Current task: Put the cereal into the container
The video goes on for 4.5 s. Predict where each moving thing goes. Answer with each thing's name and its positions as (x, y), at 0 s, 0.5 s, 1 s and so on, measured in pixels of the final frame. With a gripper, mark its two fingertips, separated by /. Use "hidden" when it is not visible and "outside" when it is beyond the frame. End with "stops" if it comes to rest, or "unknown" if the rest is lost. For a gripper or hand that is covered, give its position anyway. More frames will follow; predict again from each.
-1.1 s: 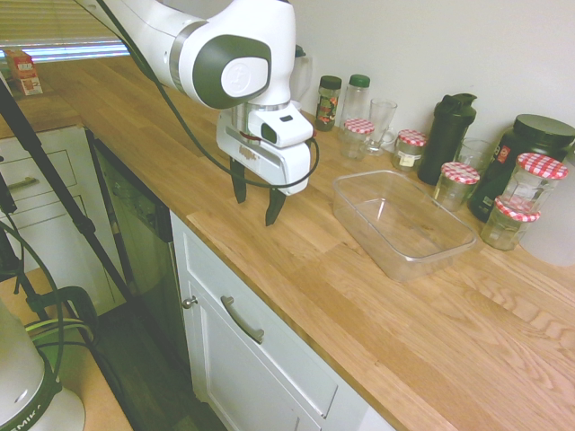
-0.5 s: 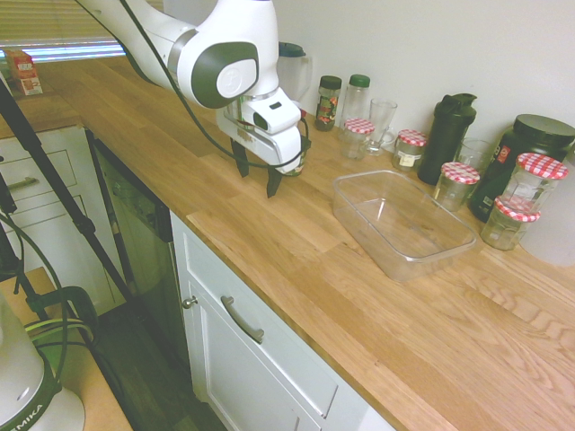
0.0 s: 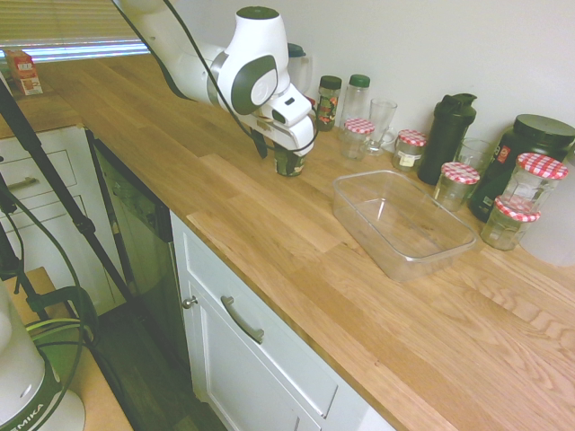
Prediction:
small green cereal cup: (289, 159) (289, 159) (290, 160) (296, 154) (320, 136) (351, 169) (383, 202) (402, 224) stops
robot gripper: (263, 159)/(289, 175) (276, 161)/(300, 176) (278, 163)/(301, 176) (284, 159)/(303, 171) (307, 141)/(326, 154) (338, 172)/(357, 187) (369, 203)/(389, 220) (388, 222)/(407, 241) (383, 219)/(404, 240) (374, 211)/(397, 239)

